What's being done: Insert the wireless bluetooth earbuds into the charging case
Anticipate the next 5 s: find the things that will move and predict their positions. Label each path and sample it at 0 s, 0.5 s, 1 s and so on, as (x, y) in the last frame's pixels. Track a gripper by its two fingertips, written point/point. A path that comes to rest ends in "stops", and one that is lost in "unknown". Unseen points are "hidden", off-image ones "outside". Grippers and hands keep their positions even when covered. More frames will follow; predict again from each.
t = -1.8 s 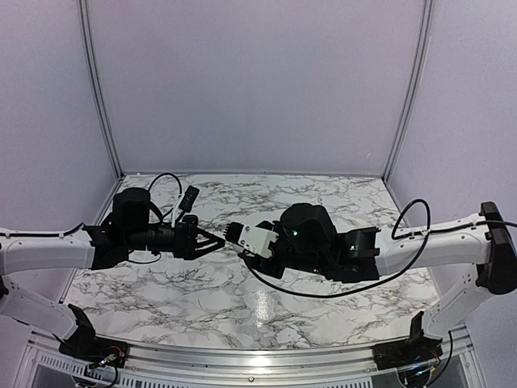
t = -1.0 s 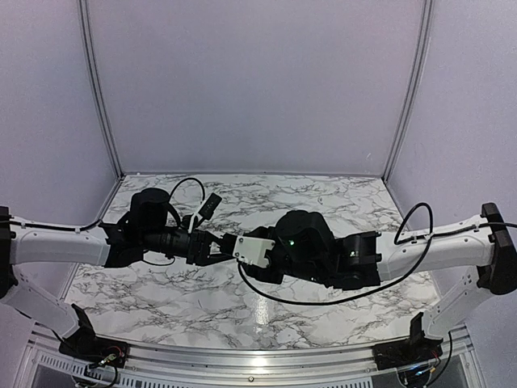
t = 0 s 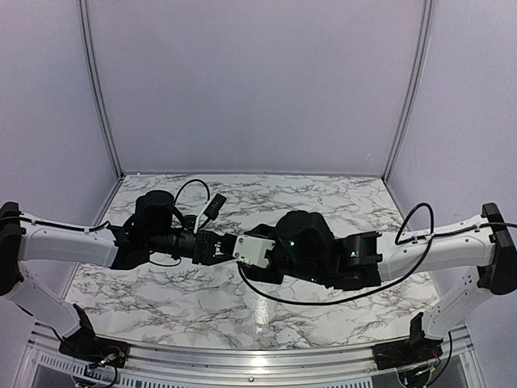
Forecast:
robot's left gripper: (241, 253)/(243, 254) (231, 246)/(232, 251) (231, 246)/(233, 253) (231, 248)/(232, 255) (231, 251)/(232, 259) (231, 251)/(233, 259) (229, 247)/(231, 255) (228, 248)/(230, 257) (226, 248)/(228, 256) stops
robot's right gripper: (239, 261)/(246, 234) (252, 230)/(263, 200) (237, 249)/(243, 220) (236, 243)/(244, 217) (238, 231)/(248, 208) (277, 182)/(292, 169) (314, 196)/(329, 194) (310, 192)/(324, 189) (315, 199)/(326, 197) (318, 200)/(325, 198) (316, 201)/(320, 200)

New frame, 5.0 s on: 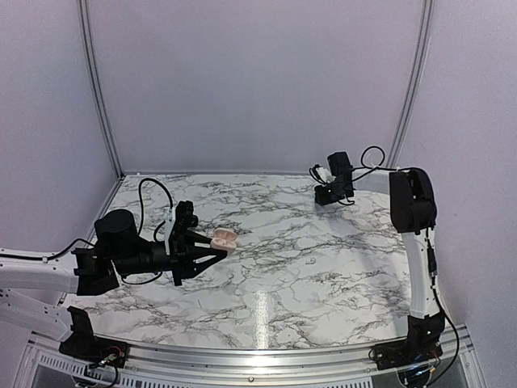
pink charging case: (224, 240) (224, 240) (220, 240) (218, 239) (217, 240) (217, 240) (217, 240) (217, 240) (217, 240) (213, 239) (205, 234)
robot's left gripper: (223, 246)/(225, 254) (223, 246)/(225, 254) (219, 246)/(222, 254) (218, 245)/(220, 253) (217, 246)/(220, 253) (217, 246)/(219, 254) (217, 246)/(219, 254) (217, 246)/(219, 253) (216, 246)/(219, 253) (214, 248)/(217, 255) (206, 239)/(209, 247)
robot's right gripper: (316, 201)/(319, 200) (293, 228)/(296, 226) (269, 257)/(272, 255) (273, 288)/(276, 285) (276, 297)/(280, 292) (280, 295)/(286, 289) (279, 291)/(286, 282) (281, 295)/(287, 286) (283, 296)/(287, 289) (280, 290)/(282, 286) (263, 230)/(266, 227)

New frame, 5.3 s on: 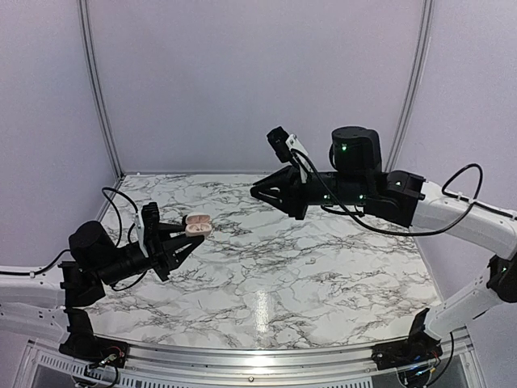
pink charging case: (198, 226) (194, 219) (192, 212) (190, 209) (189, 208) (188, 207) (187, 207) stops
robot's left gripper: (198, 228)/(202, 238) (194, 221)/(199, 230) (193, 214)/(198, 222) (192, 211)/(197, 220) (191, 208)/(196, 217) (191, 209)/(196, 217) (190, 208)/(196, 217) (189, 208)/(195, 216) stops
robot's right gripper: (252, 192)/(254, 189) (217, 192)/(219, 188) (200, 202)/(202, 198) (191, 193)/(194, 190) (188, 194)/(191, 191) (187, 196)/(190, 193) (188, 193)/(191, 191) (184, 199)/(187, 196) (186, 200)/(190, 198) (186, 201)/(191, 197) (187, 202)/(202, 189)

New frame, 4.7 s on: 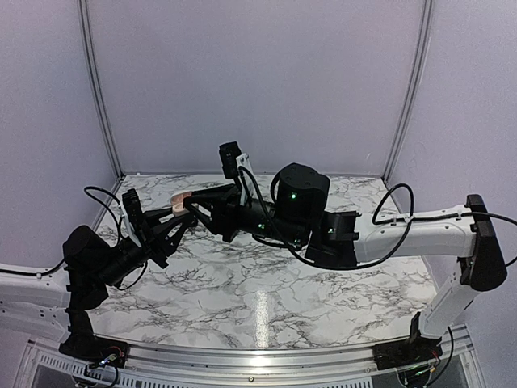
pink charging case: (183, 205) (185, 205) (187, 207) (192, 211) (193, 213) (194, 213) (193, 212) (189, 209) (190, 211) stops
first white earbud: hidden (187, 205) (190, 207) (195, 211) (195, 213) (194, 213) (192, 213) (185, 209) (186, 211) stops
robot's left gripper: (187, 208)/(192, 216) (187, 208)/(192, 216) (189, 211)/(194, 219) (194, 215)/(199, 223) (196, 217)/(200, 225) (197, 218)/(201, 226) (197, 218)/(201, 225) (190, 212)/(194, 218) (191, 216)/(196, 221) (194, 219)/(199, 225) (194, 220)/(199, 225)
robot's right gripper: (185, 202)/(192, 197) (199, 194)/(210, 181) (203, 216)/(207, 209) (201, 213)/(204, 209) (200, 210)/(202, 207) (198, 211)/(199, 208) (204, 206)/(207, 202) (255, 183)/(279, 163) (290, 220)/(312, 205) (312, 255)/(325, 250) (311, 259)/(319, 256)

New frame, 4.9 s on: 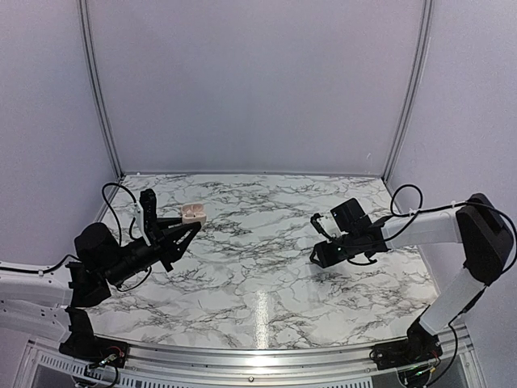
pink charging case: (193, 214) (193, 214) (193, 214) (193, 214) (193, 215) (195, 216) (195, 216) (194, 215) (193, 213) (194, 215) (200, 229)
first white earbud: (189, 214) (189, 214) (189, 214) (189, 214) (189, 215) (191, 216) (191, 216) (190, 216) (189, 214) (190, 216) (195, 231)
second white earbud: (311, 261) (311, 261) hidden hidden hidden hidden hidden hidden hidden hidden (262, 273)
robot's left gripper: (194, 220)/(199, 225) (194, 220)/(199, 225) (194, 220)/(199, 225) (194, 220)/(199, 225) (194, 220)/(199, 225) (195, 221)/(200, 226) (195, 220)/(200, 226) (195, 220)/(199, 226) (193, 219)/(198, 225) (193, 219)/(198, 225) (198, 231)/(203, 238)
robot's right gripper: (311, 259)/(320, 255) (311, 260)/(317, 258) (309, 259)/(314, 257) (306, 261)/(313, 258) (305, 263)/(311, 260) (300, 263)/(306, 259) (286, 267)/(290, 264) (264, 280)/(270, 274) stops

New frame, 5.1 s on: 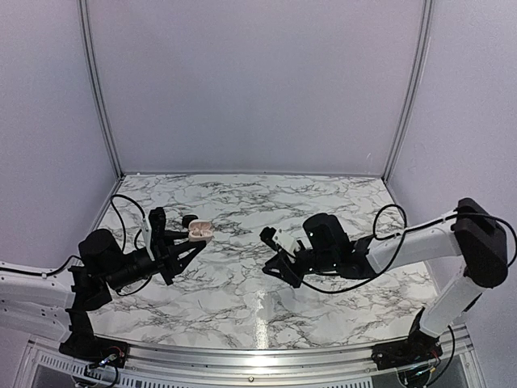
pink charging case: (200, 231) (202, 246) (207, 257) (209, 262) (211, 267) (213, 272) (213, 266) (200, 246) (196, 242) stops
first white earbud: (195, 233) (198, 248) (203, 261) (204, 266) (207, 272) (209, 276) (209, 271) (197, 249) (192, 246) stops
second white earbud: (262, 273) (257, 236) (247, 251) (235, 265) (229, 276) (225, 276) (230, 277) (242, 282) (241, 282) (241, 284) (240, 288)
robot's left gripper: (200, 235)/(204, 243) (202, 248)/(205, 258) (206, 259)/(209, 270) (207, 262)/(211, 273) (210, 267)/(213, 278) (211, 270)/(214, 281) (211, 266)/(215, 276) (198, 247)/(203, 256) stops
robot's right gripper: (264, 270)/(266, 266) (260, 235)/(261, 231) (250, 250)/(251, 246) (238, 265)/(239, 263) (232, 275)/(233, 274) (230, 276)/(231, 274) (246, 270)/(248, 269) (248, 279)/(251, 276) (244, 279)/(248, 276) (245, 286)/(253, 278) (237, 295)/(241, 287)

